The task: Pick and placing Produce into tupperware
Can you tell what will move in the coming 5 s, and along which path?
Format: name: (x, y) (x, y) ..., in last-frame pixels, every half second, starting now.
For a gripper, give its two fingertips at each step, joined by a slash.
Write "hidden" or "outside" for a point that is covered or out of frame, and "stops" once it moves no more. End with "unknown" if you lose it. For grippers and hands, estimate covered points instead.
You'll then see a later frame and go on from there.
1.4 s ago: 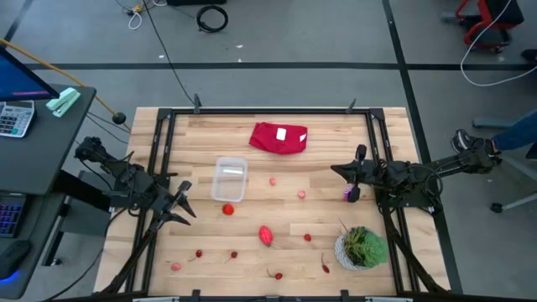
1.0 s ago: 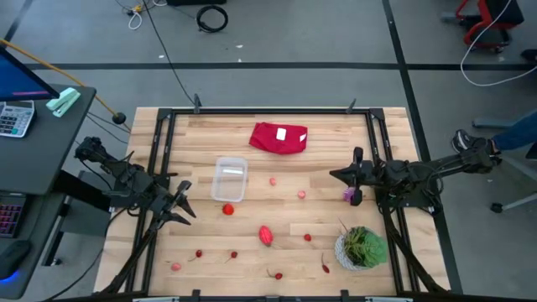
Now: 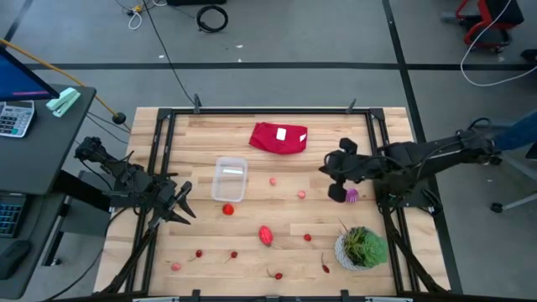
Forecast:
purple striped toy onion: (351, 195) (351, 195) (351, 195) (351, 195) (351, 195) hidden hidden hidden hidden (264, 167) (241, 164)
robot's left gripper: (195, 218)/(190, 224) (195, 218)/(190, 224) (196, 217)/(190, 224) (196, 217)/(190, 224) (196, 217)/(190, 224) (196, 217)/(190, 224) (196, 217)/(190, 224) (196, 217)/(190, 225) (196, 217)/(190, 224) (195, 216)/(189, 224) (194, 204)/(189, 212)
robot's right gripper: (318, 171)/(318, 170) (330, 185)/(330, 182) (336, 192)/(343, 183) (343, 194)/(353, 185) (351, 198)/(362, 190) (350, 200)/(362, 191) (345, 198)/(356, 190) (337, 199)/(348, 190) (300, 182)/(310, 172) (263, 175)/(270, 164) (234, 172)/(240, 159)

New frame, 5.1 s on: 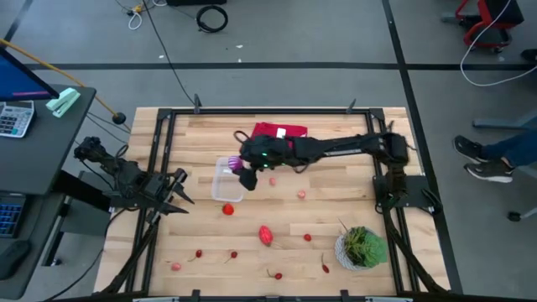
purple striped toy onion: (236, 163) (229, 167) (233, 167) (233, 171) stops
robot's left gripper: (194, 204)/(189, 212) (194, 204)/(189, 212) (195, 204)/(189, 212) (194, 204)/(189, 212) (195, 204)/(189, 213) (195, 205)/(190, 213) (195, 205)/(190, 214) (195, 210)/(189, 217) (199, 214)/(196, 218) (194, 230)/(194, 232) (178, 272)/(179, 273)
robot's right gripper: (232, 171)/(238, 159) (228, 175)/(233, 163) (233, 174)/(238, 162) (233, 181)/(237, 168) (233, 182)/(236, 169) (231, 181)/(236, 167) (257, 191)/(261, 176) (270, 218)/(272, 203) (276, 219)/(278, 202) (279, 220)/(281, 203) (276, 213)/(280, 197)

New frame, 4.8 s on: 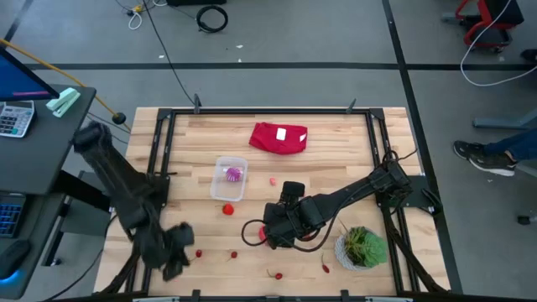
robot's left gripper: (188, 266)/(188, 267) (174, 268)/(174, 268) (173, 266)/(173, 266) (168, 264)/(170, 268) (172, 260)/(177, 270) (174, 264)/(179, 273) (175, 264)/(177, 267) (201, 246)/(201, 249) (220, 192)/(221, 194) (224, 182)/(226, 186) (225, 183)/(229, 190)
robot's right gripper: (277, 217)/(281, 200) (275, 209)/(280, 193) (275, 209)/(279, 193) (275, 209)/(279, 193) (275, 209)/(279, 193) (275, 209)/(278, 193) (274, 210)/(277, 193) (281, 207)/(283, 191) (291, 206)/(294, 190) (299, 221)/(303, 205) (304, 224)/(308, 208)

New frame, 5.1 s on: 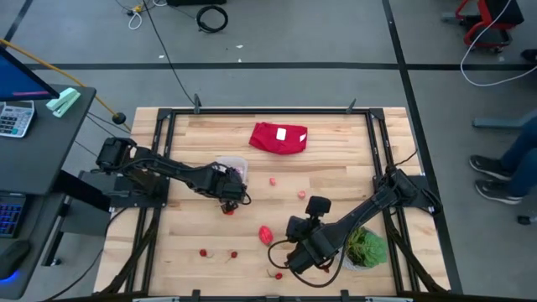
robot's left gripper: (225, 183)/(229, 191) (226, 182)/(231, 190) (208, 210)/(213, 217) (180, 206)/(185, 209) (190, 202)/(193, 206) (199, 205)/(203, 208) (208, 200)/(213, 207) (209, 205)/(215, 212) (212, 204)/(218, 210) stops
robot's right gripper: (304, 223)/(308, 208) (303, 223)/(308, 208) (297, 224)/(304, 209) (294, 226)/(301, 211) (293, 224)/(299, 209) stops

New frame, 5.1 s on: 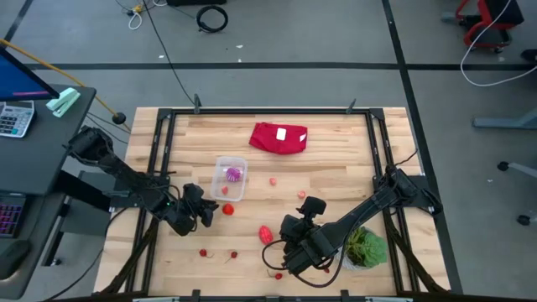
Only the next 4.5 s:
red strawberry: (227, 209) (229, 210) (234, 210) (240, 206) (241, 193) (239, 192) stops
robot's left gripper: (216, 203)/(219, 206) (218, 207)/(218, 207) (224, 220)/(224, 220) (232, 203)/(232, 203) (233, 192)/(233, 193) (232, 191)/(232, 191) (229, 190)/(229, 190) (228, 196)/(228, 197) (227, 196)/(229, 198) (229, 226)/(230, 231)

